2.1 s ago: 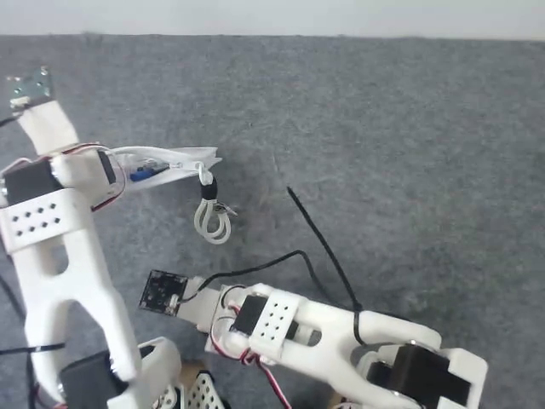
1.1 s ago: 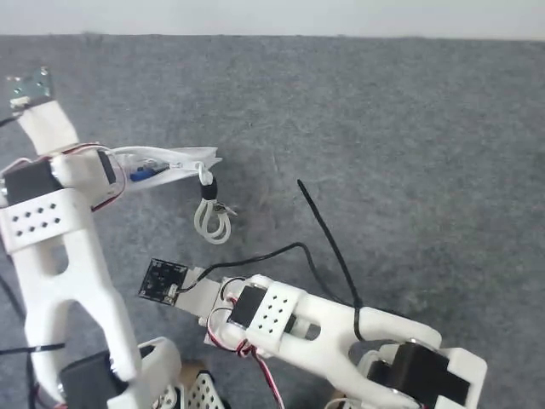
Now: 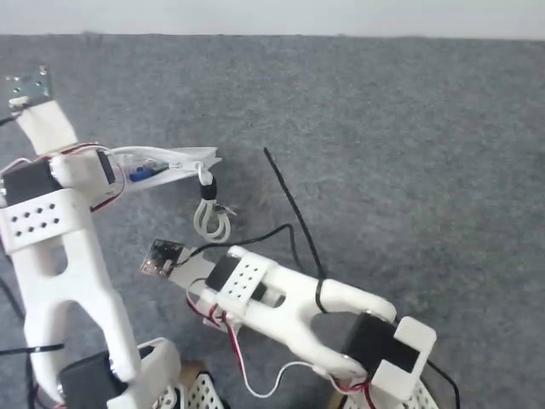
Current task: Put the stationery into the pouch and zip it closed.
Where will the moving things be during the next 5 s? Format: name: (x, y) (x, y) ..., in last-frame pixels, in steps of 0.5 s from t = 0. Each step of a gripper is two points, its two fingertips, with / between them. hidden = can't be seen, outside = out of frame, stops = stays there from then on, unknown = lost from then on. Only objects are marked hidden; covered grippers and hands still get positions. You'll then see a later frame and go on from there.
white mesh zipper pouch: (153, 169) (153, 169) (163, 168) (172, 168) (181, 167) stops
peach and mint pen: hidden hidden hidden hidden (221, 220) (222, 186) (222, 152) (213, 153) (207, 165) (202, 171) (196, 167)
blue pen: (150, 172) (150, 172) (158, 171) (167, 170) (175, 170) stops
left gripper: (115, 172)/(118, 177) (115, 172)/(118, 177) (125, 172)/(129, 177) (136, 171)/(139, 177) (146, 170)/(149, 176) (150, 170)/(152, 176) stops
right gripper: (220, 314)/(227, 303) (219, 291)/(227, 281) (215, 267)/(224, 257) (211, 244)/(222, 233) (207, 221)/(220, 209) (209, 184)/(227, 173) (210, 148)/(235, 136) (200, 145)/(220, 135) (194, 154)/(219, 133) (201, 169)/(228, 140) (213, 184)/(238, 155)

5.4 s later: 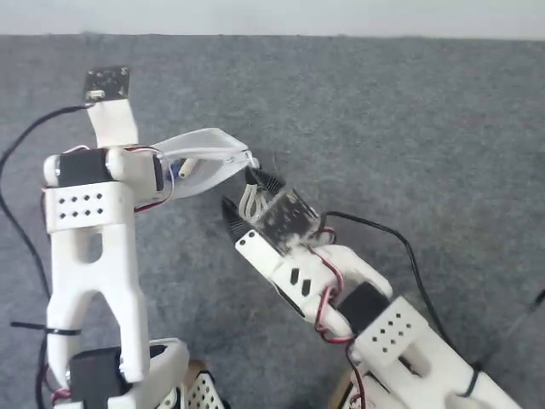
left gripper: (152, 170)/(154, 176) (151, 170)/(154, 176) (151, 170)/(153, 176) (151, 170)/(153, 176) (151, 170)/(153, 176) (151, 170)/(153, 176) (151, 170)/(153, 176) (151, 170)/(153, 176) (151, 170)/(153, 176) (151, 170)/(153, 176) (146, 174)/(165, 178)
right gripper: (223, 196)/(247, 167) (231, 187)/(258, 164) (237, 177)/(266, 162) (239, 172)/(265, 162) (238, 172)/(260, 162) (238, 171)/(255, 163) (237, 171)/(252, 163) (235, 172)/(250, 164) (238, 170)/(254, 158) (237, 195)/(248, 183) (228, 224)/(238, 214)

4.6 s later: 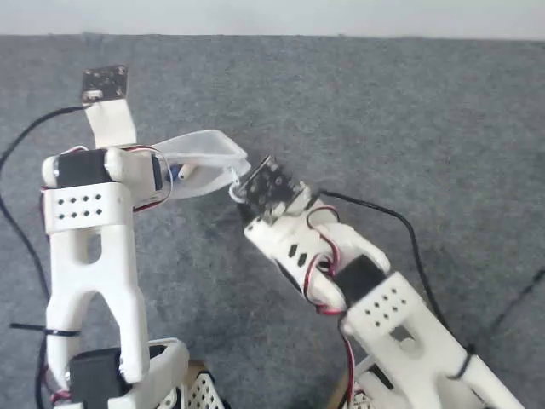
white mesh zipper pouch: (185, 167) (187, 170) (218, 165) (255, 159) (289, 183) (314, 198) (326, 200) (330, 195) (333, 189) (328, 188) (326, 188)
blue pen: (178, 170) (177, 177) (201, 170) hidden (260, 206) hidden hidden hidden hidden hidden hidden
left gripper: (151, 170)/(153, 176) (145, 175)/(168, 179) (164, 167)/(192, 170) (214, 157)/(259, 172) (249, 157)/(298, 182) (247, 143)/(305, 175) (220, 145)/(283, 190) (221, 188)/(273, 240) (244, 205)/(290, 257) (259, 208)/(305, 260) (277, 204)/(315, 256)
right gripper: (237, 199)/(247, 188) (226, 230)/(236, 221) (227, 238)/(238, 226) (230, 245)/(240, 230) (246, 243)/(257, 226) (270, 223)/(283, 207) (289, 207)/(304, 192) (302, 202)/(318, 187) (311, 199)/(328, 184) (303, 200)/(321, 185) (301, 200)/(318, 185)

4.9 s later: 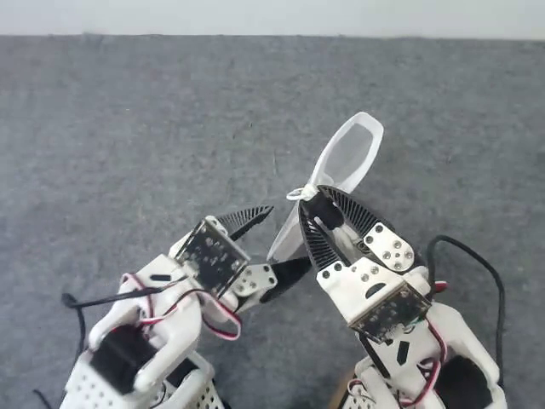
white mesh zipper pouch: (326, 188) (326, 188) (318, 180) (313, 179) (308, 180) (304, 180) (302, 179) (301, 179) (301, 178) (304, 176) (300, 180)
left gripper: (274, 206)/(313, 259) (287, 193)/(321, 243) (285, 190)/(298, 205) (283, 188)/(294, 197) (280, 187)/(292, 193) (278, 187)/(291, 191) (279, 187)/(291, 192) (279, 187)/(291, 193) (279, 186)/(291, 191) (277, 187)/(288, 192) (271, 195)/(283, 200)
right gripper: (301, 200)/(318, 185) (301, 200)/(318, 185) (292, 206)/(309, 190) (298, 184)/(316, 171) (306, 158)/(324, 148) (315, 134)/(334, 126) (327, 117)/(348, 110) (340, 100)/(361, 95) (349, 86)/(370, 83) (359, 72)/(379, 70) (356, 70)/(376, 68)

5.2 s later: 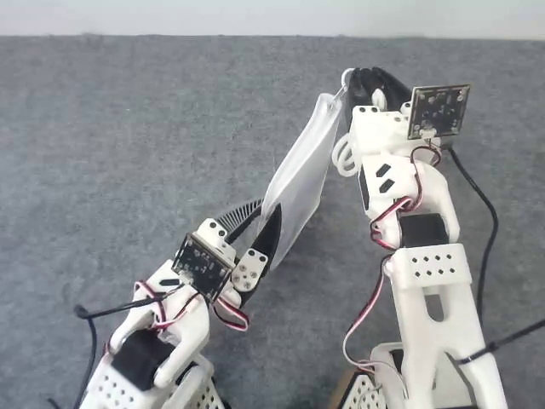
white mesh zipper pouch: (298, 181) (300, 181) (273, 166) (241, 161) (215, 177) stops
peach and mint pen: hidden hidden hidden (247, 189) (220, 196) stops
blue pen: hidden hidden hidden (259, 189) (228, 192) stops
left gripper: (268, 198)/(280, 203) (264, 198)/(277, 202) (227, 185)/(270, 198) (192, 174)/(236, 177) (172, 168)/(206, 168) (163, 163)/(173, 163) (157, 162)/(163, 163) (135, 172)/(142, 172) (148, 178)/(154, 178) (166, 203)/(171, 203) (174, 237)/(180, 237)
right gripper: (354, 69)/(375, 67) (361, 73)/(391, 70) (381, 97)/(417, 98) (354, 107)/(390, 104) (342, 115)/(372, 110) (351, 117)/(362, 116) (361, 145)/(368, 145) (361, 170)/(367, 170) (354, 194)/(360, 194) (351, 232)/(356, 231) (353, 263)/(359, 261)

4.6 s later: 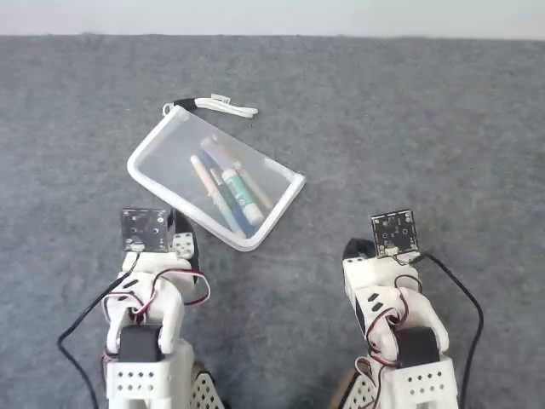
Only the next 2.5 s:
left gripper: (169, 210)/(175, 209) (175, 244)/(181, 243) (177, 257)/(184, 257) stops
right gripper: (350, 240)/(356, 239) (354, 269)/(360, 267) (356, 281)/(362, 279) stops

